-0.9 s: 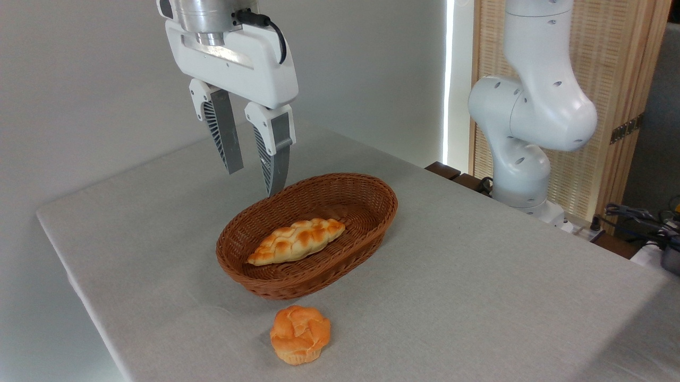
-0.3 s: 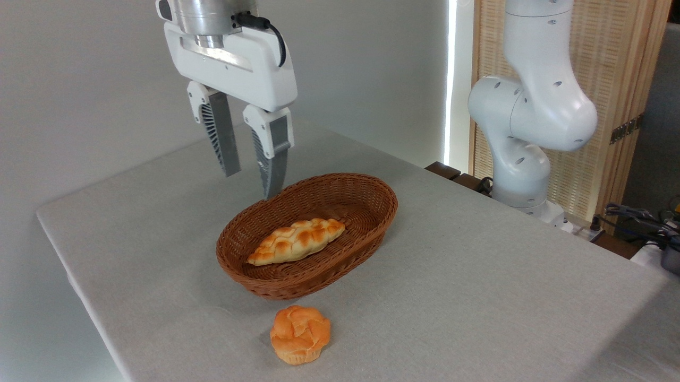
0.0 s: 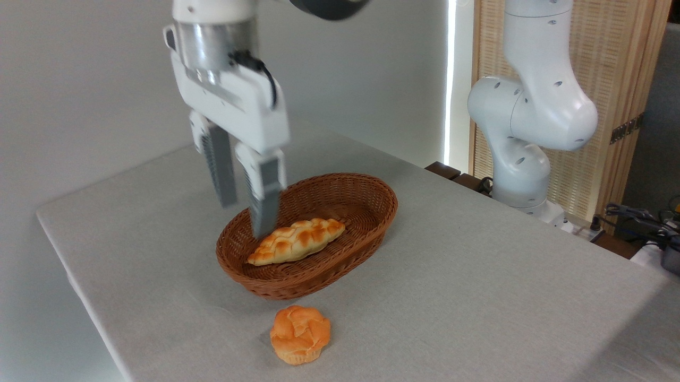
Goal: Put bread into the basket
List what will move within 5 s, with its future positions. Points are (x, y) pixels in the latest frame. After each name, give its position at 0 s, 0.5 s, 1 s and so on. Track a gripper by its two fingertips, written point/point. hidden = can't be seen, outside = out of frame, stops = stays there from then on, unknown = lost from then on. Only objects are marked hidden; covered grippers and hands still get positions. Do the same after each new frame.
round orange bread bun: (301, 334) (301, 334) (301, 334) (305, 333) (305, 332) (302, 334) (270, 322) (303, 208) (334, 186) (330, 196) (322, 204)
robot gripper: (228, 206)/(262, 237) (277, 291)/(333, 316) (263, 313)/(322, 329) (267, 323)/(326, 339) (274, 327)/(326, 341) (284, 328)/(315, 337) (255, 310)/(281, 320) (288, 196)/(311, 206) (323, 178)/(340, 185) (307, 167)/(328, 180) (277, 152)/(306, 174)

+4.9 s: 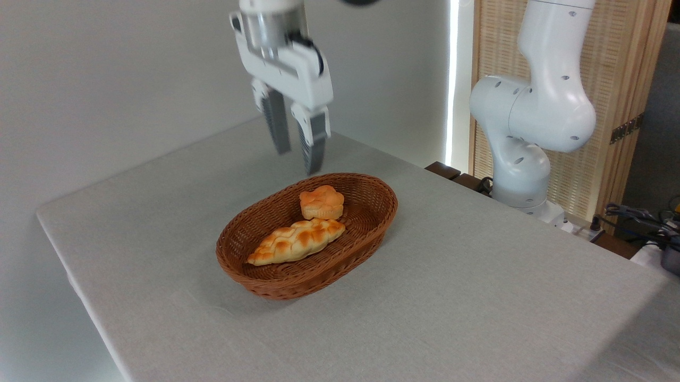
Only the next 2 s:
robot gripper: (284, 153)/(312, 174) (248, 151)/(282, 175) (234, 165)/(270, 190) (236, 183)/(272, 206) (237, 186)/(274, 209)

